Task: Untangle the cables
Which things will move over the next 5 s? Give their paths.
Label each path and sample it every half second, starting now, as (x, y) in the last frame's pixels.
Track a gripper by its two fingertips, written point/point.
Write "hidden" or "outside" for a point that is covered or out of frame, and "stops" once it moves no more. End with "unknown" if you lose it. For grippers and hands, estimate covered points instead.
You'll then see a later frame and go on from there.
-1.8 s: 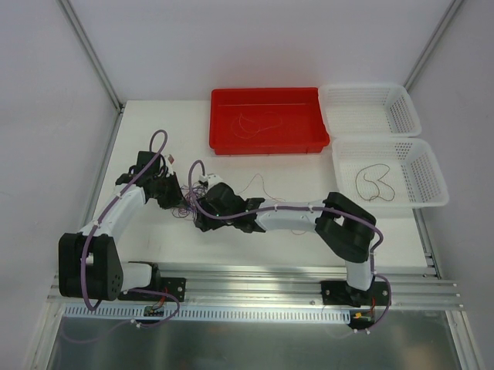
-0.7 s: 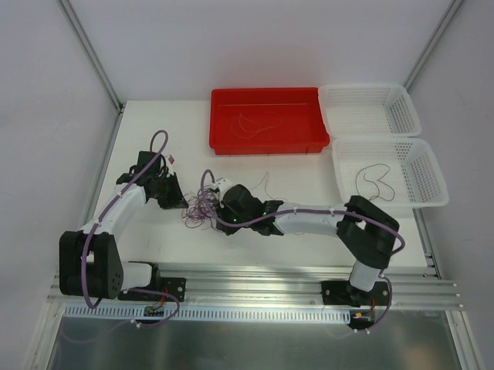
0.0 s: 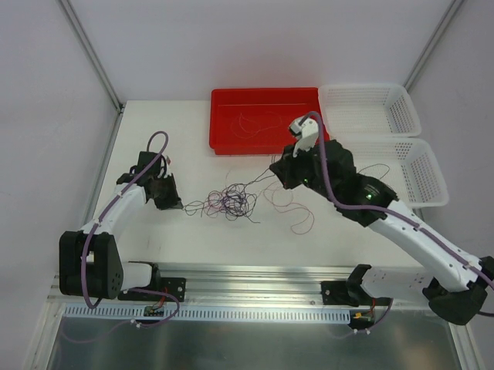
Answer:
tangled bundle of thin cables: (230, 202) (232, 201) (225, 209) (219, 216) (220, 215) (219, 214) (205, 204) (192, 202) stops
dark purple cable: (244, 191) (247, 188) (248, 191) (249, 194) (254, 192) (263, 189) (297, 179) (291, 186) (268, 210) (262, 220) (261, 217)
dark purple cable: (237, 197) (239, 195) (238, 200) (237, 204) (242, 202) (249, 198) (263, 191) (255, 200) (245, 212) stops
thin pink cable: (222, 203) (223, 202) (218, 210) (214, 218) (216, 218) (216, 219) (202, 208) (189, 205) stops
dark brown cable: (217, 204) (218, 204) (213, 210) (210, 216) (211, 217) (210, 216) (199, 205) (188, 201) stops
robot's left gripper: (181, 206)/(182, 206) (179, 208)/(180, 207) (170, 212)/(171, 211) (170, 207)/(180, 204) (197, 205)/(219, 204) (210, 215)/(223, 212) (191, 206)/(197, 203) (177, 205)/(185, 201) (171, 197)/(193, 189) (197, 212)/(218, 209) (202, 221)/(218, 219)
robot's right gripper: (271, 166)/(271, 166) (280, 154)/(280, 154) (327, 127)/(327, 127) (297, 159)/(297, 159) (292, 161)/(292, 161) (303, 159)/(303, 159) (387, 151)/(387, 151) (338, 161)/(338, 161) (277, 186)/(294, 178) (281, 198)/(298, 191) (258, 216)/(270, 211)

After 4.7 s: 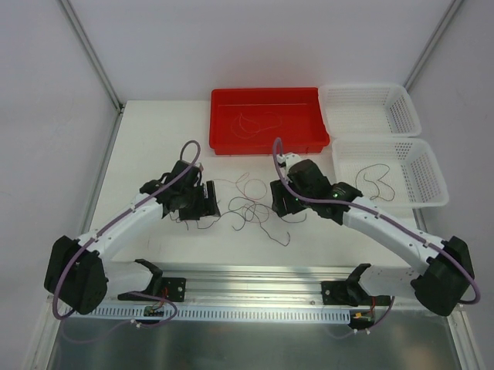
dark purple cable: (262, 220) (261, 214) (260, 207) (280, 174) (325, 132) (342, 109) (350, 101) (352, 106) (347, 113) (342, 119) (342, 119)
robot's left gripper: (200, 217)/(219, 214) (204, 222)/(218, 219) (204, 227)/(215, 225) (203, 227)/(214, 225) (203, 226)/(212, 225) (200, 203)/(220, 198) (168, 186)/(194, 180) (163, 195)/(190, 189) (164, 197)/(190, 191) (163, 197)/(190, 191) (164, 204)/(191, 199)
robot's right gripper: (273, 208)/(288, 201) (251, 224)/(263, 219) (263, 216)/(263, 216) (312, 137)/(312, 137) (351, 121)/(351, 121) (347, 106)/(347, 106) (373, 84)/(373, 84) (371, 79)/(371, 79) (337, 96)/(358, 100) (262, 153)/(280, 146) (214, 222)/(225, 206)

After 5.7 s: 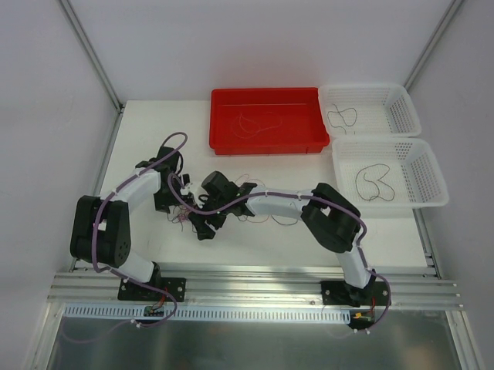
dark purple cable: (244, 216) (249, 227) (269, 232) (288, 209) (309, 177) (342, 122) (365, 91) (367, 95) (356, 115) stops
thin pink cable: (185, 210) (185, 212) (184, 217) (180, 222) stops
robot's left gripper: (170, 211)/(190, 207) (173, 211)/(189, 208) (175, 211)/(186, 209) (174, 213)/(182, 212) (167, 205)/(185, 202) (159, 198)/(186, 193) (155, 196)/(183, 190) (157, 197)/(185, 192) (159, 198)/(187, 193) (160, 198)/(188, 193) (165, 201)/(190, 196)
robot's right gripper: (199, 238)/(207, 223) (216, 241)/(216, 241) (234, 218)/(234, 218) (285, 178)/(285, 178) (310, 141)/(310, 141) (357, 63)/(357, 63) (397, 23)/(397, 23) (383, 55)/(383, 55) (359, 89)/(371, 97) (317, 94)/(336, 99) (246, 171)/(263, 164)

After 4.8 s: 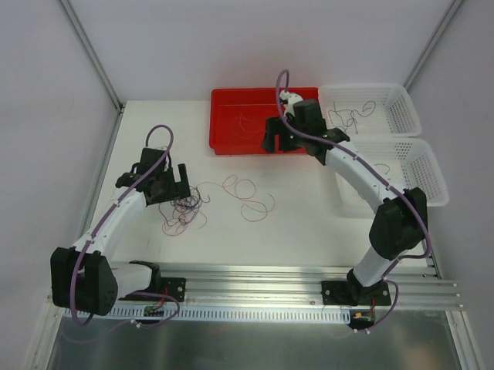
tangled bundle of thin cables: (184, 210) (184, 210) (184, 210) (194, 210) (221, 213) (224, 213) (224, 213) (228, 201) (218, 195) (202, 199) (226, 209)
thin pink cable: (178, 221) (178, 221) (179, 221) (185, 221) (207, 224) (209, 225) (210, 225) (201, 204) (183, 187) (164, 185) (185, 212)
dark brown cable: (181, 208) (181, 208) (182, 208) (192, 210) (219, 217) (221, 217) (221, 217) (222, 203) (208, 194) (185, 196) (211, 214)
robot's left gripper: (162, 199)/(189, 194) (168, 204)/(191, 199) (173, 207)/(191, 204) (178, 209)/(192, 207) (186, 211)/(197, 208) (188, 218)/(203, 212) (200, 222)/(204, 220) (166, 176)/(167, 175) (147, 170)/(148, 169) (121, 146)/(122, 145) (135, 188)/(136, 187)
robot's right gripper: (263, 145)/(281, 142) (216, 197)/(230, 188) (197, 201)/(206, 195) (221, 204)/(221, 204) (230, 198)/(230, 198) (240, 195)/(240, 195) (244, 204)/(244, 204) (287, 181)/(287, 181) (302, 184)/(302, 184) (322, 161)/(322, 161) (349, 136)/(349, 136)

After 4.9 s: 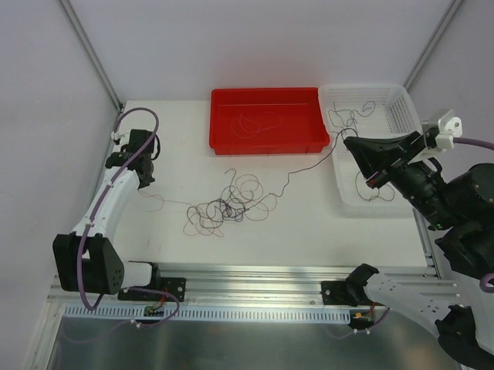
tangled bundle of thin cables: (226, 208) (228, 213) (227, 215) (225, 216) (224, 216) (230, 213) (248, 205) (276, 207) (282, 209) stops
thin pink cable: (184, 211) (191, 218) (191, 223) (191, 224) (191, 225) (195, 218) (198, 196) (149, 165) (94, 145) (156, 145) (197, 123)
dark brown cable: (210, 214) (215, 220) (214, 220) (214, 220) (214, 220) (218, 215) (228, 204) (255, 209) (266, 213) stops
robot's left gripper: (134, 186)/(136, 186) (148, 195)/(151, 194) (150, 205)/(169, 199) (174, 203)/(196, 198) (188, 216)/(206, 215) (195, 215)/(196, 215) (174, 166)/(175, 166) (112, 140)/(113, 139) (83, 113)/(85, 112) (148, 111)/(149, 111) (190, 81)/(191, 81)
robot's right gripper: (347, 137)/(347, 137) (319, 153)/(319, 153) (292, 205)/(306, 200) (244, 206)/(256, 199) (229, 214)/(244, 206) (235, 213)/(240, 211) (277, 209)/(277, 209) (300, 207)/(300, 207) (305, 210)/(305, 210) (291, 197)/(312, 195) (295, 202)/(317, 195)

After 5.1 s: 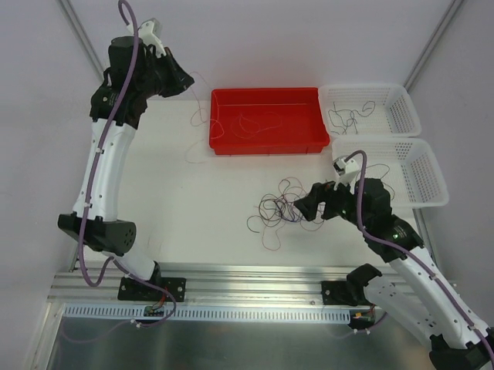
thin pink cable: (203, 120) (233, 104) (239, 122) (240, 129) stops
dark brown cable: (266, 214) (266, 214) (266, 214) (266, 214) (266, 214) (266, 214) (266, 214) (264, 207) (205, 179) (152, 161) (180, 174)
robot's left gripper: (193, 79)/(194, 79) (227, 55)/(228, 55) (242, 88)/(245, 88) (232, 103)/(254, 101) (240, 174)/(263, 175) (255, 196)/(274, 200) (267, 198)/(271, 201) (254, 198)/(255, 199) (179, 153)/(180, 153) (134, 142)/(135, 142) (171, 160)/(172, 160)
robot's right gripper: (295, 202)/(317, 195) (295, 209)/(315, 200) (295, 215)/(315, 207) (298, 216)/(319, 210) (303, 216)/(326, 216) (303, 213)/(324, 215) (299, 212)/(319, 213) (299, 217)/(304, 218) (303, 218)/(303, 218) (299, 217)/(299, 217) (264, 194)/(277, 190)

